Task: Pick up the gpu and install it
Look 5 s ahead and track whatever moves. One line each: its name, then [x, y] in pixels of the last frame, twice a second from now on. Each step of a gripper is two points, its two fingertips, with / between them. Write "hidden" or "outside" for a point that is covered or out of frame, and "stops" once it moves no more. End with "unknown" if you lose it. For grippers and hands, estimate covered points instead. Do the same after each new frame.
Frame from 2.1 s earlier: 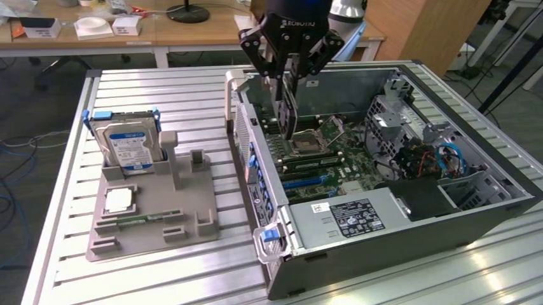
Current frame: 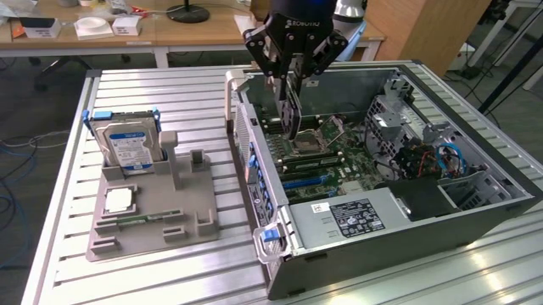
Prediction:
graphics card: [287, 103] [288, 103] [289, 103] [290, 103] [291, 103] [293, 103] [294, 103] [296, 103] [298, 102] stops
gripper: [291, 97]/[280, 98] [292, 97]/[281, 98] [293, 97]/[282, 98] [293, 97]/[283, 98] [294, 97]/[283, 98] [295, 97]/[284, 98] [297, 97]/[286, 98] [299, 97]/[288, 97] [301, 97]/[290, 97] stops

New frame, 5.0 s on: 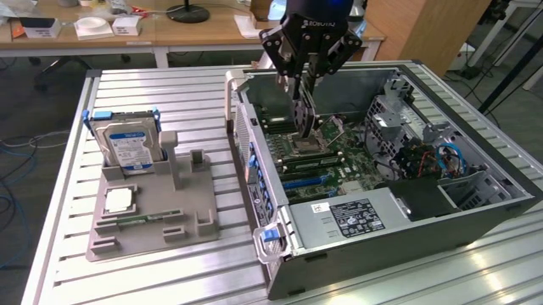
graphics card: [301, 102] [303, 101] [304, 101] [305, 101] [307, 101] [308, 101] [309, 101] stops
gripper: [304, 96]/[293, 97] [305, 96]/[295, 97] [306, 96]/[296, 97] [308, 96]/[298, 97] [309, 96]/[299, 96] [311, 96]/[300, 96] [312, 96]/[301, 96] stops

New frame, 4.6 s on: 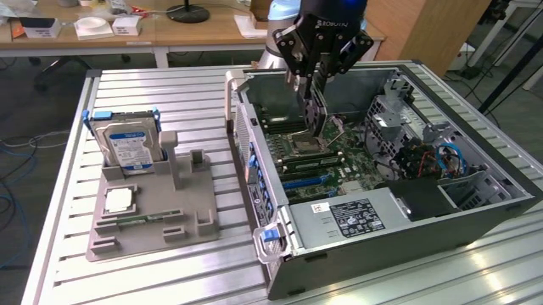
graphics card: [311, 100] [313, 100] [314, 100] [315, 100] [316, 100] [317, 100] [318, 99] [319, 99] [321, 99] [324, 99] [326, 98]
gripper: [314, 96]/[304, 96] [315, 95]/[305, 96] [316, 95]/[306, 96] [317, 95]/[307, 96] [318, 95]/[308, 96] [319, 95]/[309, 96] [321, 95]/[311, 96] [322, 95]/[312, 95] [324, 95]/[314, 95] [327, 95]/[317, 95] [329, 94]/[319, 95]

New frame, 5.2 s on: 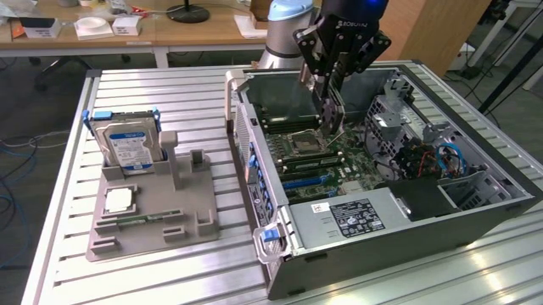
graphics card: [327, 98] [329, 98] [331, 98] [333, 97] [335, 97] stops
gripper: [330, 94]/[320, 95] [333, 94]/[323, 95] [335, 94]/[325, 94] [338, 94]/[328, 94] [340, 93]/[330, 94] stops

